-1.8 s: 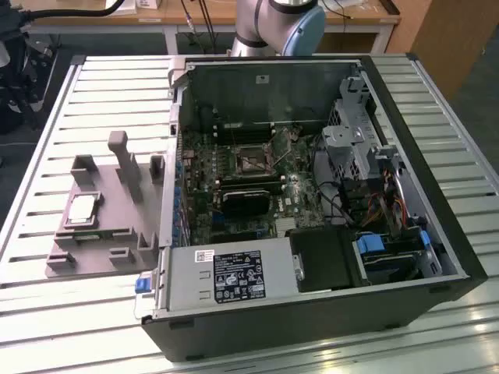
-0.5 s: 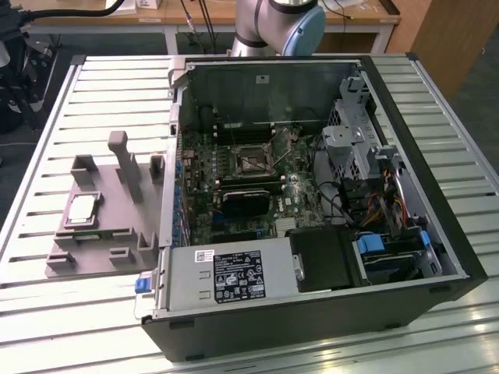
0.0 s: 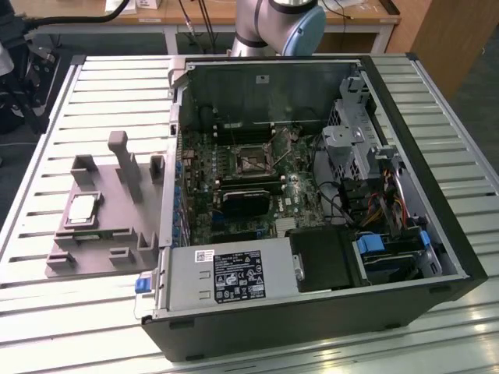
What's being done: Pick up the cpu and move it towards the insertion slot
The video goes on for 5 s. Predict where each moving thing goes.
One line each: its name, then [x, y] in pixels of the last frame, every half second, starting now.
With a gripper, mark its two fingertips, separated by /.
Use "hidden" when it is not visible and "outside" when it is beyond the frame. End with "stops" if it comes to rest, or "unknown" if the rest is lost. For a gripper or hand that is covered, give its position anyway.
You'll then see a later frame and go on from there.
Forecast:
black two-finger gripper: [37, 133]/[43, 132] [41, 139]/[46, 137] [43, 144]/[49, 143] [44, 150]/[51, 148] [45, 155]/[51, 153] [46, 160]/[52, 159] [47, 165]/[54, 163] [49, 170]/[55, 168] [51, 174]/[57, 173] [53, 179]/[60, 177] [56, 183]/[62, 182]

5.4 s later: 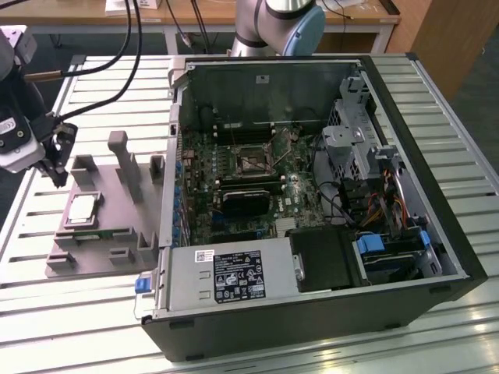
black two-finger gripper: [58, 186]/[64, 185] [61, 191]/[67, 189] [64, 194]/[70, 193] [66, 198]/[73, 196] [69, 202]/[76, 200] [72, 205]/[78, 203] [74, 207]/[80, 206] [76, 209]/[81, 208] [76, 209]/[82, 209] [73, 210]/[85, 208] [69, 210]/[90, 207]

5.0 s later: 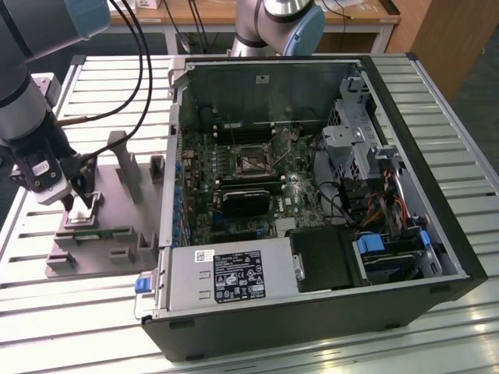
black two-finger gripper: [69, 210]/[90, 207] [62, 210]/[97, 206] [60, 210]/[99, 207] [61, 212]/[100, 208] [62, 215]/[100, 211] [63, 215]/[101, 212] [63, 216]/[100, 212] [63, 216]/[100, 212] [65, 216]/[98, 212] stops

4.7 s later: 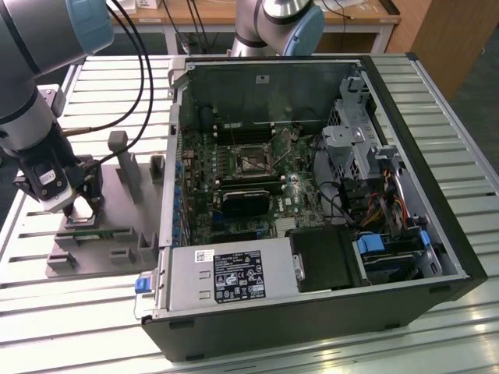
silver square CPU: [82, 209] [82, 209] [82, 209] [82, 209] [82, 208] [80, 206] [78, 203] [77, 200] [75, 196] [70, 189] [66, 181]
black two-finger gripper: [67, 216]/[96, 213] [67, 216]/[96, 213] [67, 216]/[96, 213] [67, 216]/[96, 213] [67, 215]/[96, 212] [65, 213]/[94, 209] [64, 210]/[92, 207] [62, 207]/[91, 204] [60, 203]/[89, 200] [55, 196]/[85, 192] [50, 188]/[81, 185]

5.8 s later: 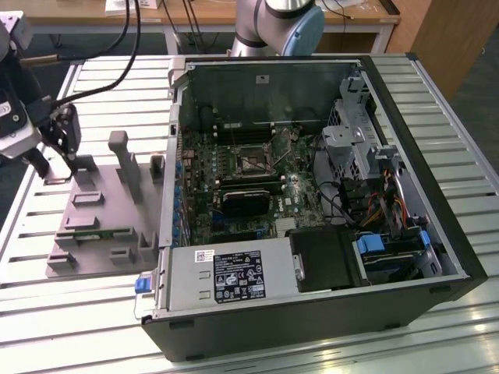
silver square CPU: [58, 169] [54, 160] [50, 152] [44, 143] [39, 133] [34, 124] [28, 115] [26, 111] [26, 111] [36, 110] [47, 110]
black two-finger gripper: [43, 176]/[75, 172] [38, 167]/[71, 164] [33, 159]/[66, 155] [28, 150]/[62, 146] [22, 141]/[57, 136] [16, 132]/[53, 126] [10, 123]/[48, 117] [8, 118]/[47, 113] [8, 118]/[47, 113] [17, 117]/[56, 112] [27, 117]/[67, 112]

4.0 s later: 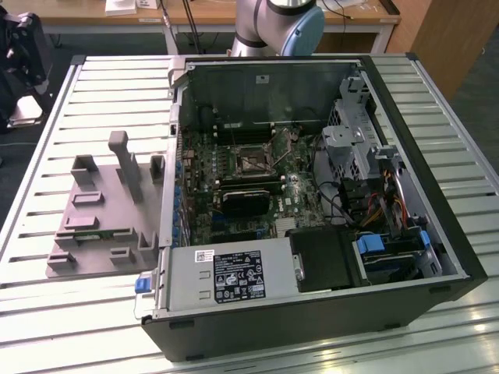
silver square CPU: [26, 111] [36, 110] [47, 110] [60, 109] [73, 108] [86, 107] [99, 106] [113, 106] [127, 105] [141, 105] [152, 104]
black two-finger gripper: [8, 118]/[47, 113] [17, 117]/[56, 112] [27, 117]/[67, 112] [41, 116]/[79, 111] [55, 115]/[92, 111] [69, 115]/[105, 110] [82, 114]/[118, 110] [97, 114]/[132, 109] [111, 113]/[145, 109] [124, 113]/[158, 108] [136, 112]/[169, 108]

